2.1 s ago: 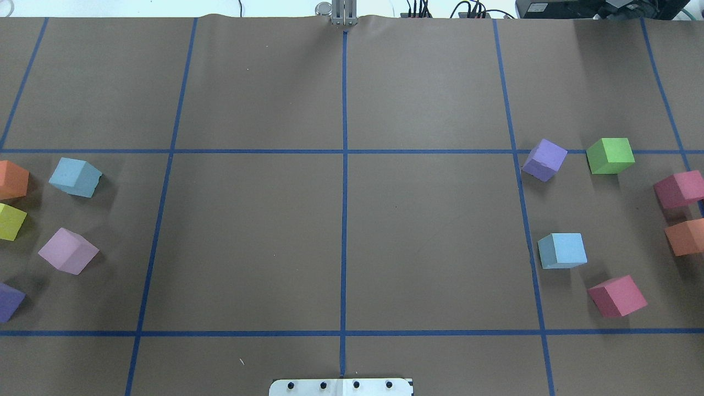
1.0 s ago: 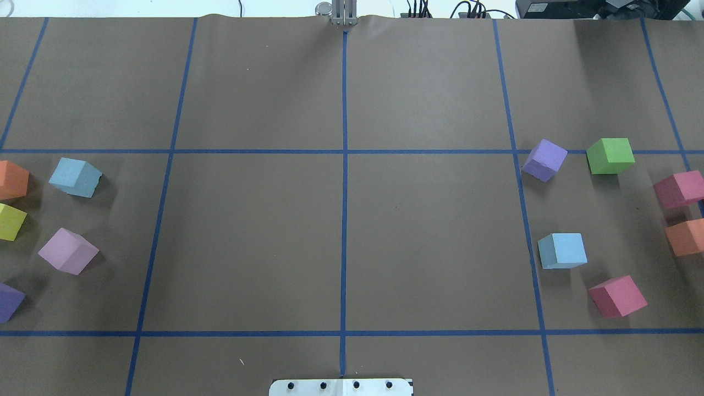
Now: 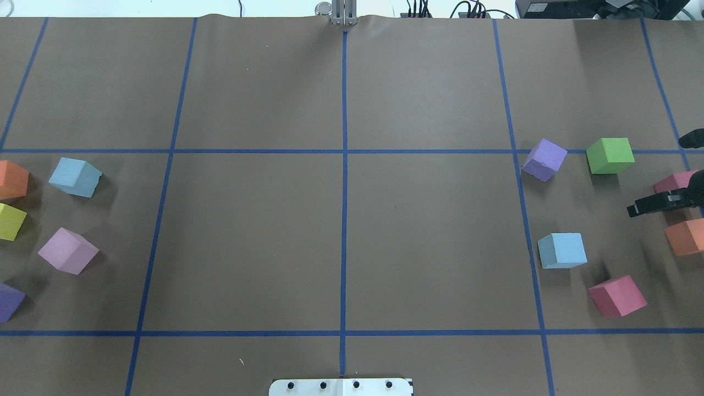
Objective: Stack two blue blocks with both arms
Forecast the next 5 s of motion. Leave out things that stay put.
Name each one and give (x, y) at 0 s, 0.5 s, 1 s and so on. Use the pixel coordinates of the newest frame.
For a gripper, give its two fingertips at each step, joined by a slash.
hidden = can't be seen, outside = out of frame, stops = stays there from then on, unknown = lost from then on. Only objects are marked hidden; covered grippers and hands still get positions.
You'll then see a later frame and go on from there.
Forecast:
light blue block: (562, 251) (559, 252) (543, 256) (543, 256) (543, 256) (543, 256) (543, 256) (543, 256) (543, 256) (538, 256) (494, 238)
robot's right gripper: (631, 212)/(667, 207) (582, 240)/(619, 238) (567, 248)/(603, 247) (573, 232)/(608, 232) (527, 205)/(565, 207) (526, 224)/(566, 225) (529, 241)/(570, 241) (521, 254)/(561, 253) (520, 257)/(560, 256) (523, 257)/(549, 256) (506, 245)/(531, 244)

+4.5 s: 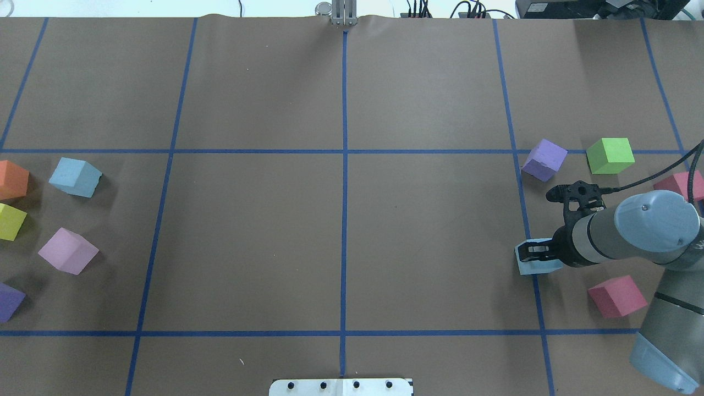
light blue block: (540, 256) (495, 239) (451, 221) (405, 213) (367, 207) (350, 202) (346, 205) stops
robot's left gripper: outside outside outside outside outside outside outside outside outside outside/(13, 118) (24, 129)/(60, 135)
robot's right gripper: (523, 257)/(550, 256) (508, 246)/(532, 246) (441, 217)/(468, 218) (390, 212)/(417, 213) (354, 207)/(380, 208) (337, 201)/(362, 202) (334, 205)/(359, 206) (327, 205)/(367, 206) (355, 174)/(396, 172) (445, 126)/(486, 125) (632, 77)/(677, 70)

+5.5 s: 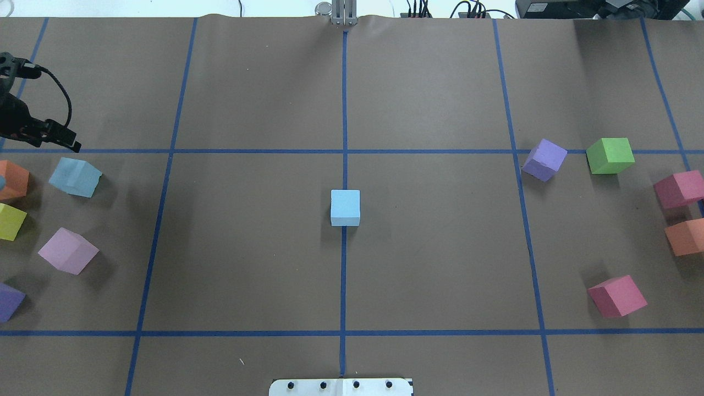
light blue block: (75, 177) (75, 177) (77, 177) (79, 177) (82, 177) (102, 168) (149, 152) (260, 192) (333, 210) (355, 206) (349, 201)
robot's left gripper: (41, 143)/(77, 149) (60, 156)/(96, 161) (65, 164)/(101, 169) (71, 170)/(102, 175) (80, 170)/(102, 173) (102, 164)/(123, 166) (147, 141)/(171, 141) (255, 180)/(280, 176) (329, 204)/(355, 198) (344, 199)/(369, 194) (337, 193)/(362, 191)

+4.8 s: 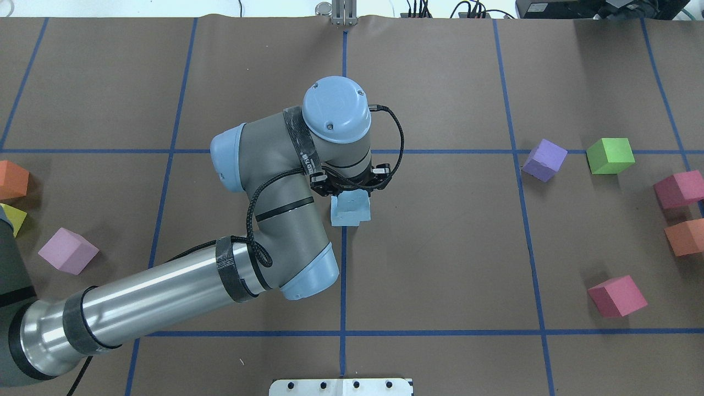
robot's left gripper: (341, 195)/(366, 192) (333, 191)/(358, 190) (333, 191)/(357, 190) (332, 192)/(357, 191) (325, 191)/(366, 189) (283, 141)/(328, 139) (128, 69)/(173, 78) outside/(19, 74) outside outside outside

